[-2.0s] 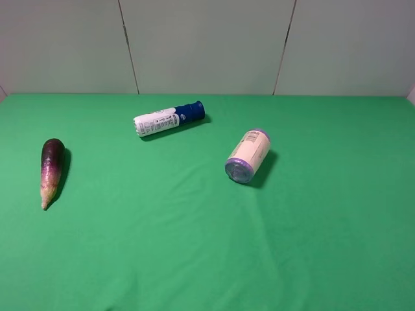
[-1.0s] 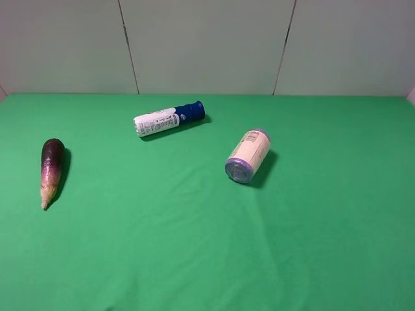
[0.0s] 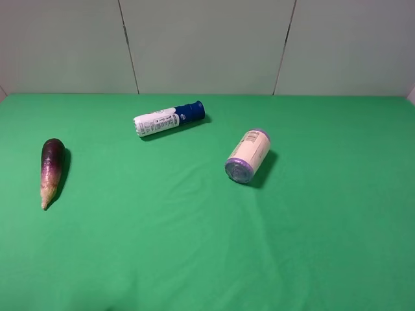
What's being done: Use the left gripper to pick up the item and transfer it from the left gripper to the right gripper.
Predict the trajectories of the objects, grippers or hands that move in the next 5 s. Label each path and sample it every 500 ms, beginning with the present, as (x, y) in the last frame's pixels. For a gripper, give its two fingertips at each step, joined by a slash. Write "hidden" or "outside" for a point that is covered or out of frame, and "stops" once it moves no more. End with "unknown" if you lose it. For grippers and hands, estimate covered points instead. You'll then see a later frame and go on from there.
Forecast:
purple eggplant: (51, 171) (51, 171) (51, 171) (51, 171) (51, 171) (51, 171) (53, 171) (54, 170) (55, 170) (53, 166) (37, 146)
left gripper: outside outside (27, 179)/(0, 187) (51, 176)/(0, 182) (79, 186)/(26, 191) (84, 190)/(32, 196) (76, 191)/(38, 195) (68, 191)/(45, 194) (64, 192)/(47, 194) (62, 190)/(44, 192) (47, 173)/(27, 174)

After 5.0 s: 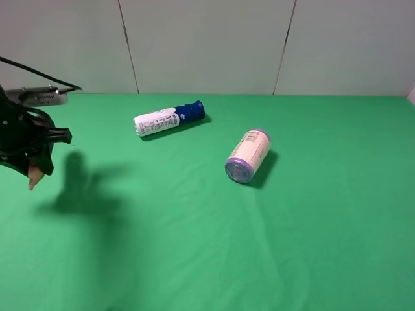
purple eggplant: (39, 147) (17, 135) (23, 137) (51, 135) (81, 137) (131, 122) (157, 116) (169, 124) (184, 137) (188, 137) (188, 136)
left gripper: (49, 174)/(30, 176) (27, 163)/(0, 159) (27, 168)/(1, 159) (47, 166)/(23, 159) (71, 171)/(51, 161) (108, 161)/(83, 152) (125, 155)/(105, 142) (133, 158)/(122, 136) (146, 165)/(141, 133) (149, 164)/(145, 131) (150, 163)/(146, 130)
right gripper: outside outside outside outside outside (313, 128)/(360, 109) (298, 121)/(342, 95) (278, 119)/(317, 85) (261, 125)/(294, 85) (217, 149)/(245, 98) (186, 164)/(211, 109)

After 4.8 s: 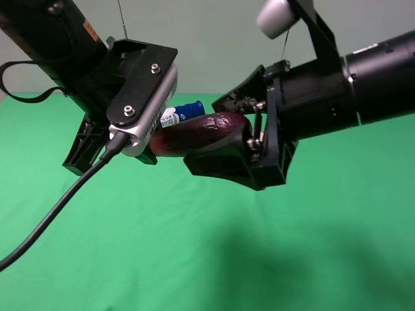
purple eggplant: (188, 136) (188, 136) (189, 136) (189, 135) (189, 134) (190, 132) (192, 130) (193, 128) stops
left gripper: (150, 163)/(147, 130) (150, 163)/(146, 130) (150, 164)/(146, 131) (149, 166)/(150, 129) (146, 179)/(168, 118) (113, 176)/(131, 104) (74, 171)/(84, 90) (37, 165)/(38, 76) outside outside outside
right gripper: (187, 166)/(213, 107) (185, 162)/(207, 112) (183, 158)/(200, 118) (182, 155)/(196, 121) (182, 153)/(196, 119) (183, 151)/(197, 117) (184, 148)/(199, 115) (185, 146)/(200, 113) stops

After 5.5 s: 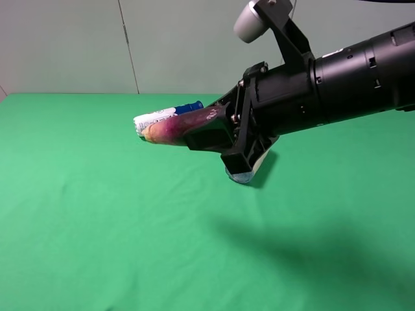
purple eggplant: (195, 126) (212, 100) (248, 90) (295, 94) (322, 126) (338, 152) (331, 168) (326, 190) (326, 201) (327, 205) (329, 205)
right gripper: (186, 143)/(200, 111) (198, 111)/(218, 89) (235, 95)/(257, 79) (283, 98)/(304, 84) (309, 129)/(331, 116) (323, 155)/(346, 143) (317, 171)/(339, 159) (313, 193)/(333, 181) (313, 207)/(334, 197) (304, 214)/(344, 199) (298, 217)/(351, 198)

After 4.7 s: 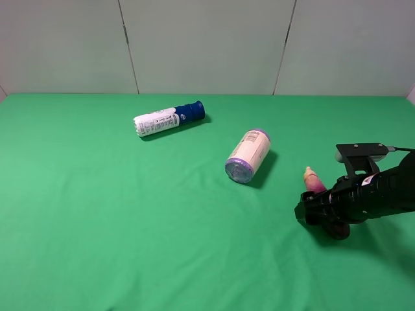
right gripper: (298, 216)/(350, 197) (298, 216)/(352, 197) (308, 187)/(354, 161) (318, 158)/(357, 125) (362, 148)/(386, 112) outside outside outside outside outside outside

